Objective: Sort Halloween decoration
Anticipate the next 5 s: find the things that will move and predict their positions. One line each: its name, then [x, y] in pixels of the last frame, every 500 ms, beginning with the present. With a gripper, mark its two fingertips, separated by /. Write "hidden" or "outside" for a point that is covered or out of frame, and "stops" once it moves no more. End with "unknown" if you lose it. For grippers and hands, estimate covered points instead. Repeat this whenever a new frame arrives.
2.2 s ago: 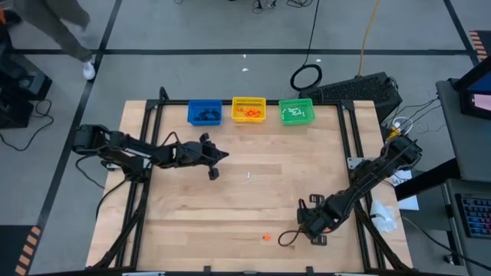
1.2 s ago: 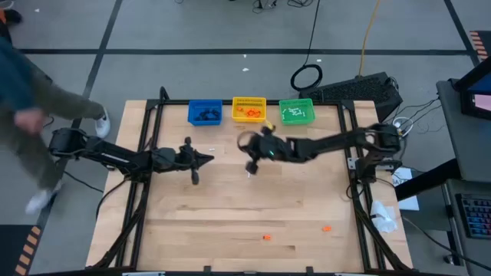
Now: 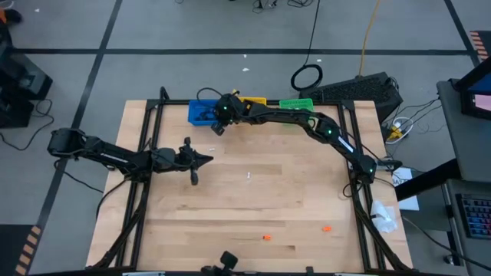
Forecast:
robot's left gripper: [213, 158]/[213, 158] [213, 159]/[213, 159] [213, 160]/[213, 160] [213, 160]/[213, 160] [213, 160]/[213, 160] [213, 160]/[213, 160] [213, 160]/[213, 160] [213, 160]/[213, 160] [213, 160]/[213, 160] [213, 161]/[213, 161] [230, 173]/[230, 173]
robot's right gripper: [217, 116]/[218, 115] [226, 119]/[228, 115] [246, 159]/[245, 156] [251, 175]/[246, 170] [249, 177]/[246, 174] [253, 170]/[252, 168] [256, 165]/[256, 165] [260, 149]/[260, 149] [282, 111]/[282, 111] [292, 114]/[292, 114] [290, 112]/[293, 109]

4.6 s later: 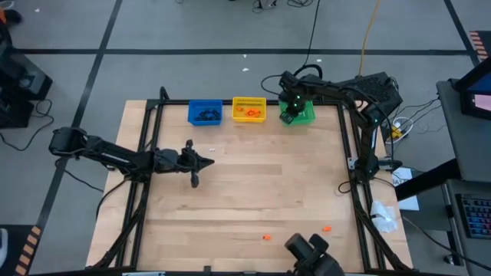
small orange pumpkin: [266, 238] [266, 238] [266, 238] [266, 238] hidden hidden hidden hidden hidden hidden [249, 113]
robot's left gripper: [214, 162]/[214, 162] [234, 179]/[234, 179] [251, 200]/[251, 200] [260, 227]/[258, 232] [268, 231]/[267, 242] [267, 230]/[267, 231] [257, 177]/[257, 178] [239, 113]/[239, 114] [242, 107]/[242, 108] [243, 109]/[244, 110] [242, 98]/[244, 102]
robot's right gripper: [291, 116]/[292, 114] [292, 112]/[293, 109] [294, 125]/[294, 124] [285, 127]/[285, 127] [283, 131]/[283, 131] [283, 129]/[283, 129] [283, 128]/[283, 128] [280, 122]/[280, 122] stops

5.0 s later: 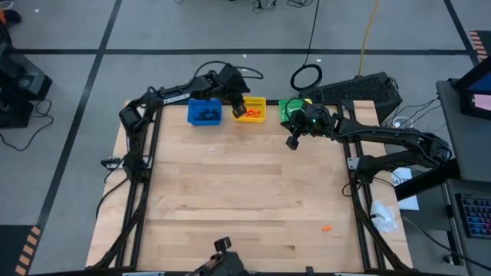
robot's left gripper: [242, 98]/[244, 102] [245, 109]/[245, 109] [226, 129]/[226, 129] [218, 136]/[218, 136] [219, 140]/[219, 140] [212, 149]/[212, 149] [209, 157]/[209, 157] [212, 149]/[213, 154] [212, 149]/[212, 153] [215, 152]/[215, 152] [237, 152]/[237, 152]
robot's right gripper: [281, 123]/[281, 123] [281, 124]/[281, 124] [281, 124]/[281, 124] [277, 122]/[277, 122] [271, 118]/[271, 118] [269, 123]/[269, 123] [273, 131]/[273, 131] [276, 131]/[276, 131] [276, 131]/[276, 131] [276, 131]/[276, 131] [284, 133]/[284, 133]

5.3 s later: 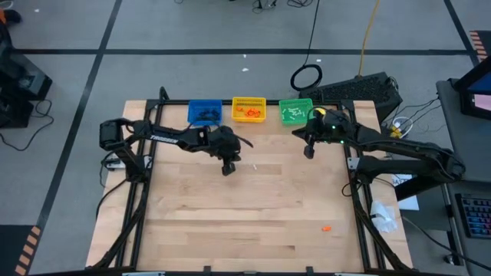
robot's left gripper: [241, 157]/[241, 157] [255, 163]/[255, 166] [248, 162]/[248, 162] [242, 165]/[242, 165] stops
robot's right gripper: [292, 133]/[292, 133] [290, 141]/[290, 141] [278, 155]/[279, 154] [270, 164]/[273, 160] [265, 164]/[269, 160] [270, 163]/[270, 162] [270, 160]/[270, 160] [274, 145]/[274, 145] [294, 115]/[294, 115] [302, 109]/[302, 109] [308, 119]/[308, 119]

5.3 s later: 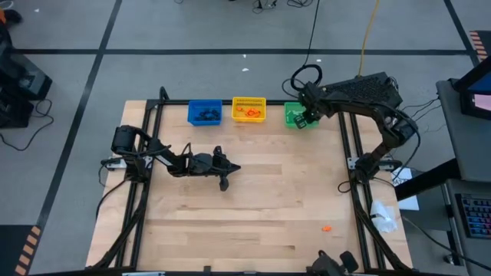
robot's left gripper: [241, 167]/[241, 167] [241, 169]/[241, 169] [241, 170]/[241, 170] [241, 170]/[241, 170] [241, 170]/[241, 170] [239, 170]/[239, 170] [232, 167]/[232, 167] [224, 164]/[224, 164] stops
robot's right gripper: [307, 118]/[309, 117] [303, 127]/[305, 125] [312, 171]/[312, 171] [323, 211]/[324, 203] [329, 236]/[328, 225] [328, 229]/[327, 224] [310, 214]/[310, 214] [275, 176]/[275, 176] [260, 124]/[260, 124] [249, 108]/[249, 108] [247, 109]/[247, 107]

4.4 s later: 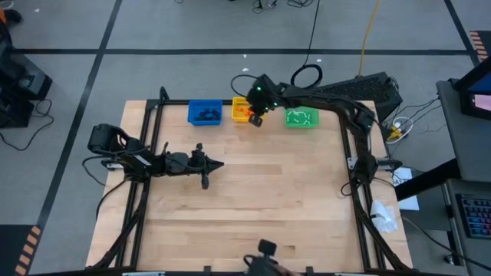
robot's left gripper: [224, 164]/[224, 164] [224, 164]/[224, 164] [223, 165]/[223, 165] [217, 165]/[217, 165] [215, 160]/[215, 160] [211, 155]/[211, 155] [203, 150]/[203, 150] [192, 148]/[192, 148] [191, 143]/[191, 143] [189, 137]/[189, 137] [187, 132]/[187, 132]
robot's right gripper: [250, 109]/[250, 109] [247, 109]/[247, 108] [247, 109]/[249, 105] [255, 115]/[255, 115] [281, 127]/[281, 127] [297, 131]/[297, 131] [301, 139]/[301, 139] [304, 143]/[304, 143] [305, 146]/[305, 146] [305, 149]/[305, 149] [309, 146]/[309, 146]

